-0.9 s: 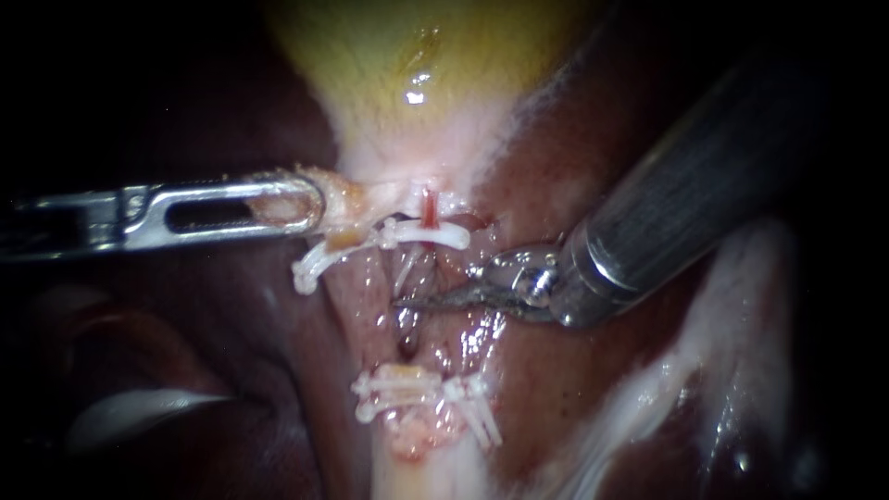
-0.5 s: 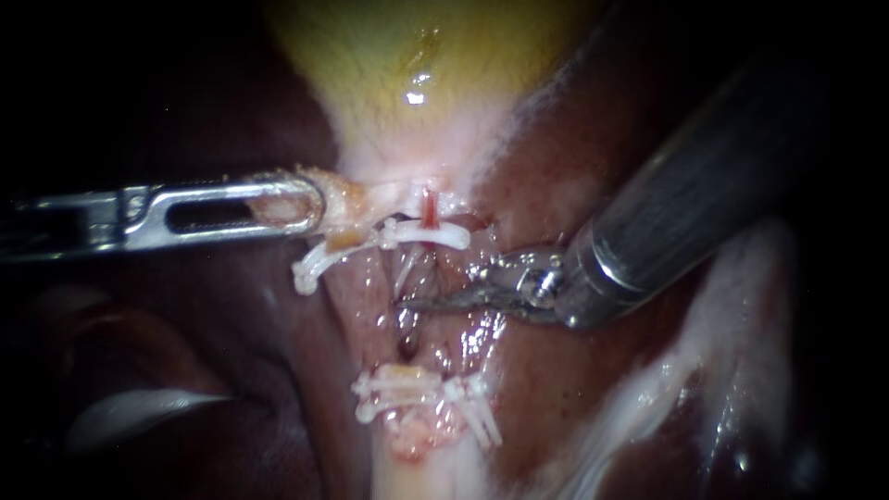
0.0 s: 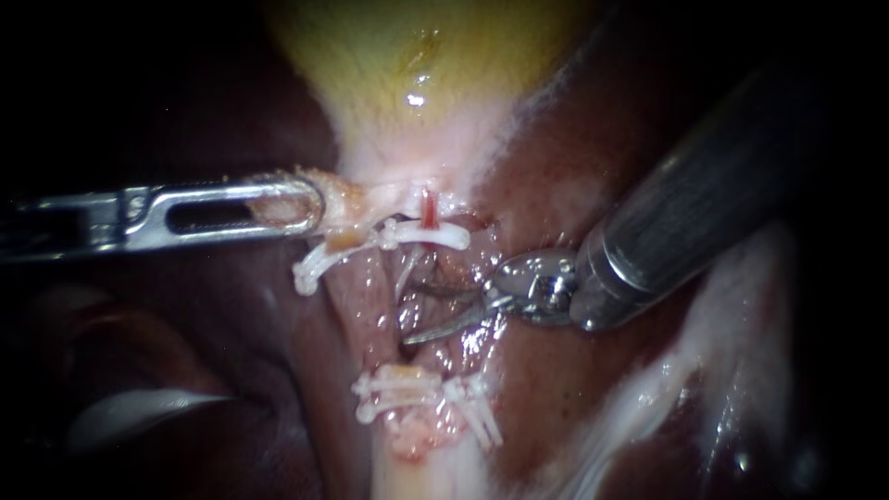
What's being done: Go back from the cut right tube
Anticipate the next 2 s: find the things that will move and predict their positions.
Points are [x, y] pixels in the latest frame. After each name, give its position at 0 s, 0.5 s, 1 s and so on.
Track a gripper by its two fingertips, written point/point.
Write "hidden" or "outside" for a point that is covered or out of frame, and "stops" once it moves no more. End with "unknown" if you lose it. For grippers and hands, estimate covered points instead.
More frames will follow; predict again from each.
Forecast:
white surgical clip: [335, 257] [335, 256] [349, 258] [363, 260] [376, 262]
white surgical clip: [425, 233] [425, 233] [433, 232] [442, 231] [450, 231]
left gripper (forceps): [324, 203]/[321, 211] [320, 197]/[317, 206] [344, 199]/[341, 207] [369, 201]/[366, 209] [394, 203]/[390, 211]
right gripper (scissors): [414, 287]/[403, 340] [440, 289]/[449, 356] [478, 275]/[488, 345] [516, 262]/[526, 335] [554, 249]/[565, 325]

